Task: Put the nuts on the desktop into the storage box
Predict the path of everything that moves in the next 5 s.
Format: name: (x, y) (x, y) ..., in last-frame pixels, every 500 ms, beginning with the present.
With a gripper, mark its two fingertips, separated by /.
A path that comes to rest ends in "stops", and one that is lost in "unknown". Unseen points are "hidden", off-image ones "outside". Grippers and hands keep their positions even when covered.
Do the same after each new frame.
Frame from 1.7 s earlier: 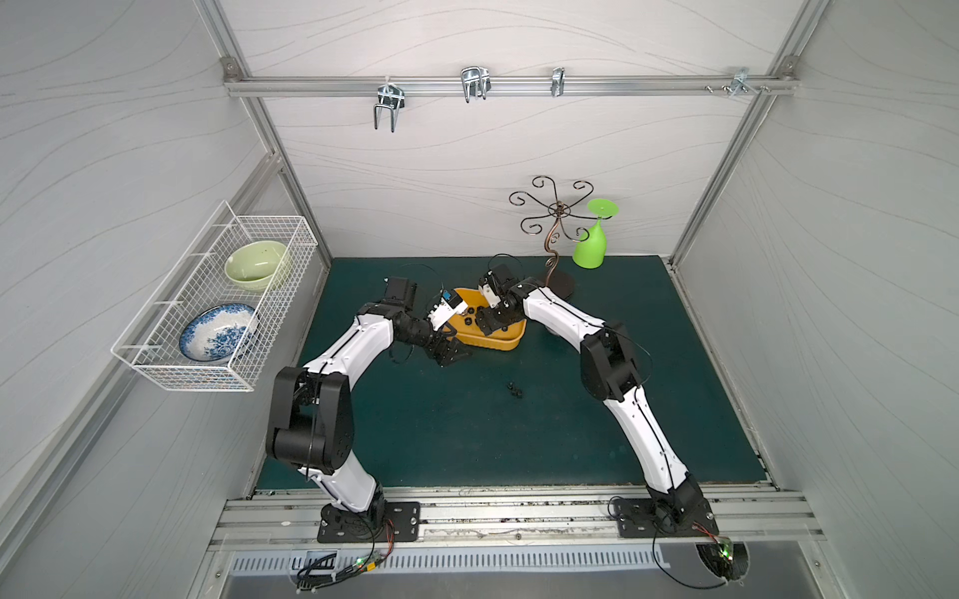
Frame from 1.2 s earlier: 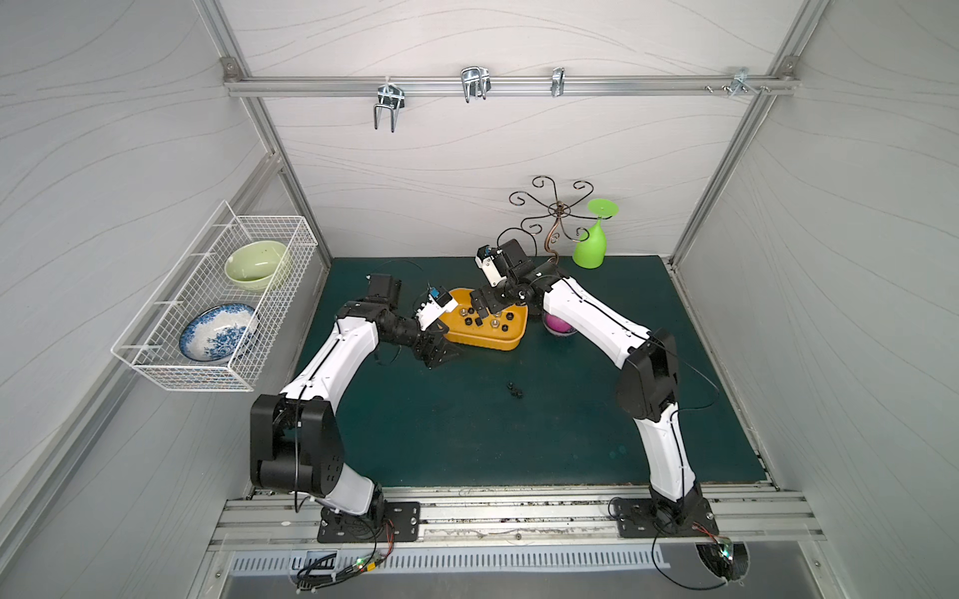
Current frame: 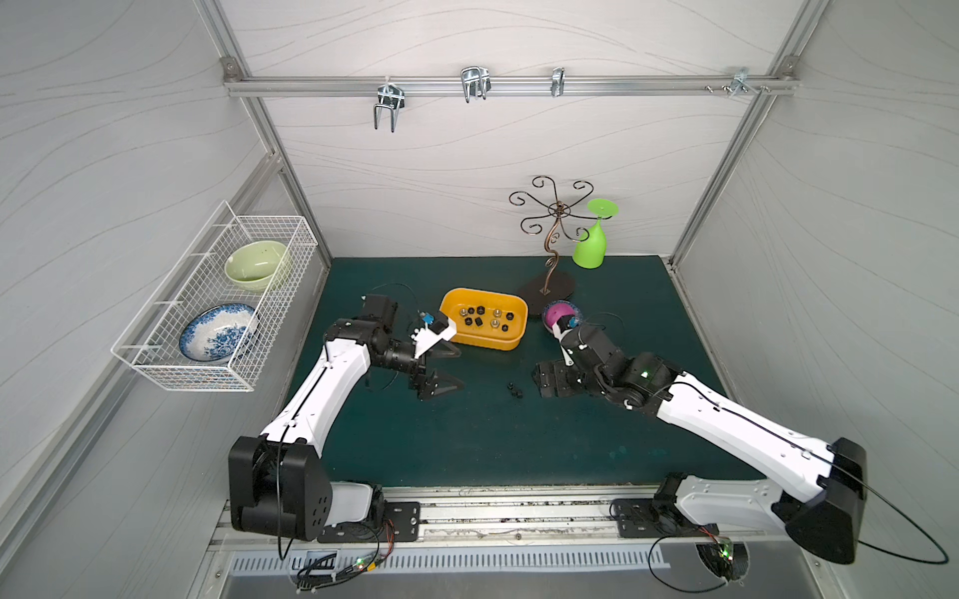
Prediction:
small dark nut: (520, 395) hidden hidden hidden hidden hidden hidden (520, 395) (520, 395) (520, 391) (518, 369)
left gripper: (462, 386)/(462, 353) (462, 407)/(459, 390) (462, 423)/(457, 416) (461, 430)/(456, 422) (460, 430)/(456, 422) (461, 429)/(456, 422) (462, 430)/(457, 423) (462, 431)/(457, 424) (463, 428)/(458, 420) (469, 408)/(464, 401) (471, 372)/(467, 366)
right gripper: (541, 397)/(533, 367) (526, 406)/(520, 378) (515, 411)/(511, 384) (514, 408)/(510, 383) (518, 405)/(513, 381) (523, 400)/(517, 377) (523, 399)/(517, 381) (521, 398)/(514, 387) (521, 397)/(515, 390) (521, 394)/(516, 387) (519, 370)/(515, 364)

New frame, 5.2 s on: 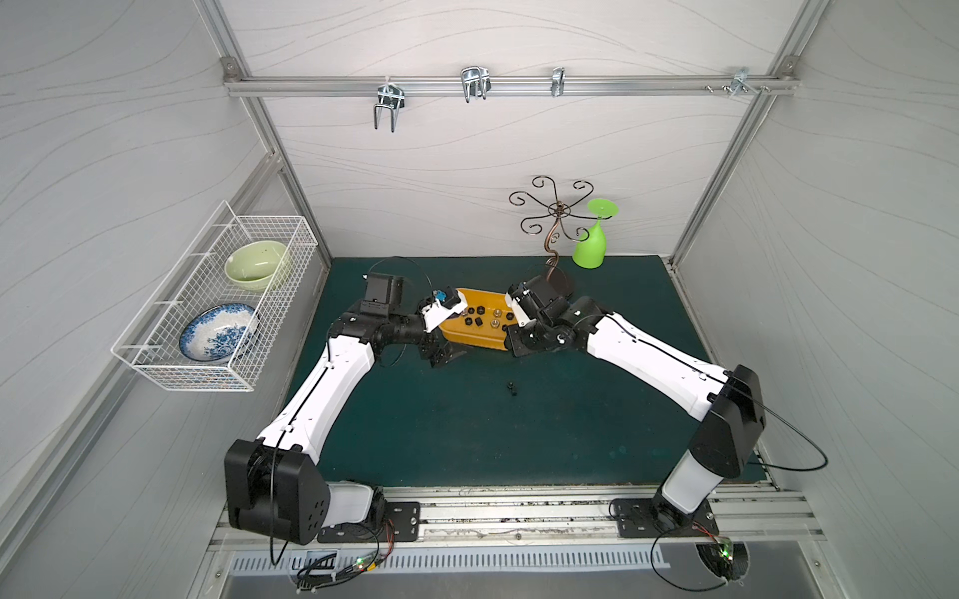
small dark nut: (514, 355) (503, 322) (491, 316) (484, 319) stops
left gripper: (466, 353)/(463, 347) (470, 322)/(468, 316) (470, 319)/(468, 313) (470, 324)/(466, 318) (470, 325)/(466, 319) (469, 325)/(464, 319) (465, 327)/(461, 321) (457, 330)/(454, 324) (458, 346)/(454, 339) (462, 381)/(457, 374) (464, 404)/(458, 397)
right gripper: (515, 356)/(511, 350) (505, 323)/(501, 317) (493, 317)/(489, 311) (485, 320)/(481, 314) (485, 322)/(480, 315) (483, 326)/(478, 318) (485, 323)/(479, 308) (491, 316)/(486, 298) (508, 357)/(500, 333) (511, 385)/(504, 358) (511, 401)/(506, 373)

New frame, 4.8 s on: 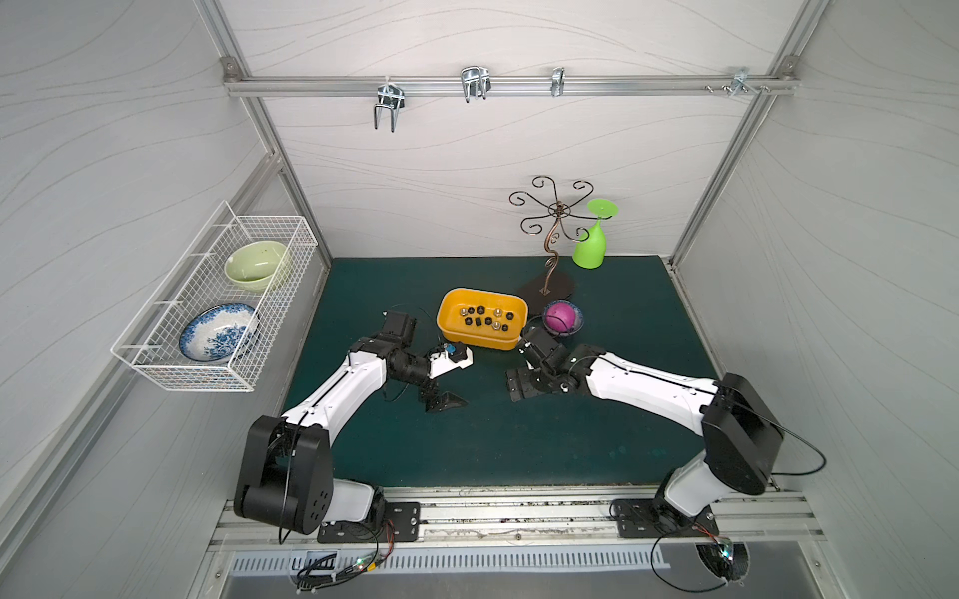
small dark nut: hidden hidden hidden (514, 392) (514, 392) hidden hidden (518, 398) (518, 398) (512, 390) (502, 369)
left gripper: (465, 403)/(458, 395) (464, 407)/(458, 399) (464, 411)/(458, 404) (468, 415)/(462, 407) (470, 415)/(464, 407) (469, 406)/(463, 398) (468, 398)/(462, 391) (465, 401)/(459, 395) (462, 408)/(456, 401) (461, 400)/(455, 394) (463, 379)/(457, 373)
right gripper: (512, 401)/(506, 373) (510, 400)/(505, 372) (510, 398)/(505, 371) (519, 398)/(514, 371) (522, 397)/(515, 370) (518, 400)/(508, 376) (516, 404)/(505, 383) (520, 403)/(511, 390) (521, 402)/(515, 394) (514, 392)/(508, 385) (503, 370)/(498, 364)

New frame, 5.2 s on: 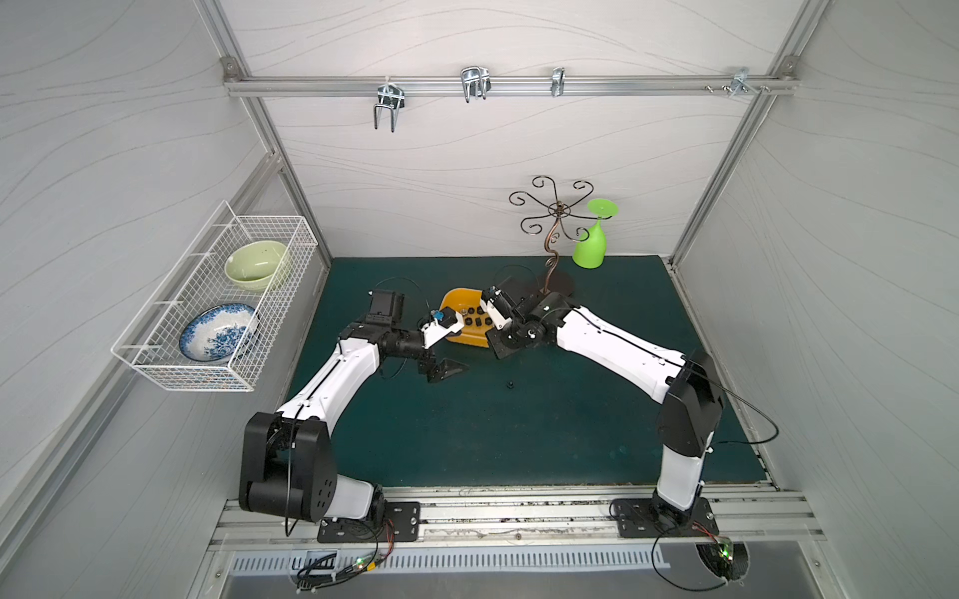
small dark nut: (498, 358) (491, 334) (487, 335) (489, 337) (488, 334) (487, 329) stops
right gripper: (499, 359)/(494, 353) (494, 335)/(489, 329) (490, 337)/(484, 331) (493, 338)/(486, 332) (491, 335)/(485, 329) (489, 330)/(484, 324) (489, 326)/(484, 320) (490, 327)/(486, 321) (492, 329)/(487, 323) (497, 328)/(489, 319) (500, 325)/(491, 312)

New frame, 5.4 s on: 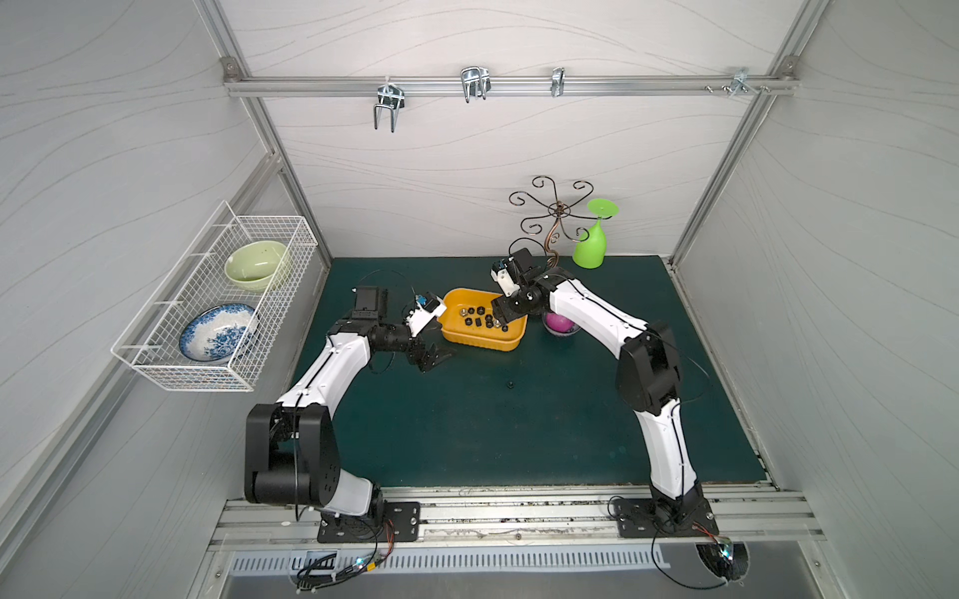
left gripper: (453, 356)/(448, 350) (453, 358)/(447, 347) (455, 373)/(448, 353) (468, 392)/(462, 371) (491, 393)/(495, 385) (502, 401)/(520, 395) (508, 401)/(526, 394) (506, 395)/(523, 391) (503, 392)/(515, 388) (503, 390)/(514, 387) (497, 375)/(506, 372)
right gripper: (502, 323)/(493, 307) (526, 348)/(516, 325) (546, 371)/(537, 343) (557, 402)/(546, 374) (571, 442)/(550, 419) (586, 465)/(560, 441) (587, 464)/(559, 440) (586, 463)/(559, 439) (586, 463)/(559, 437) (586, 463)/(558, 437) (579, 450)/(551, 425)

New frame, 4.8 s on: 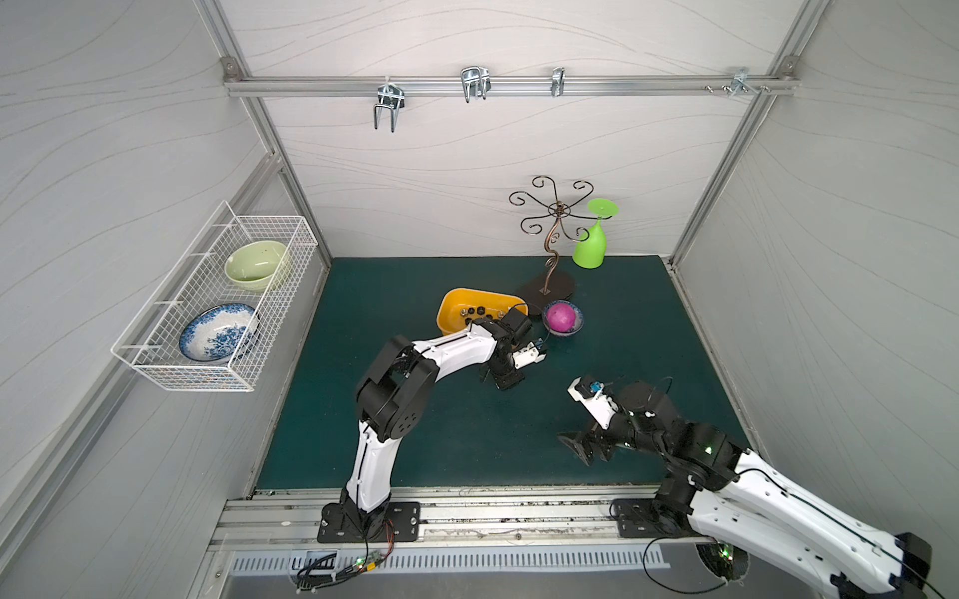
left gripper: (503, 389)/(512, 386) (489, 354)/(497, 351) (480, 333)/(492, 330) (500, 375)/(521, 370) (507, 385)/(525, 379) (510, 389)/(526, 383) (511, 392)/(524, 386) (511, 390)/(520, 386) (509, 379)/(516, 376) (494, 346)/(501, 343) (479, 319)/(487, 316)
right gripper: (586, 463)/(557, 437) (568, 432)/(541, 407) (557, 410)/(532, 386) (577, 425)/(552, 398) (578, 438)/(555, 413) (578, 445)/(556, 420) (578, 445)/(556, 419) (580, 444)/(557, 418) (569, 438)/(546, 415) (546, 416)/(524, 393) (532, 395)/(511, 371)

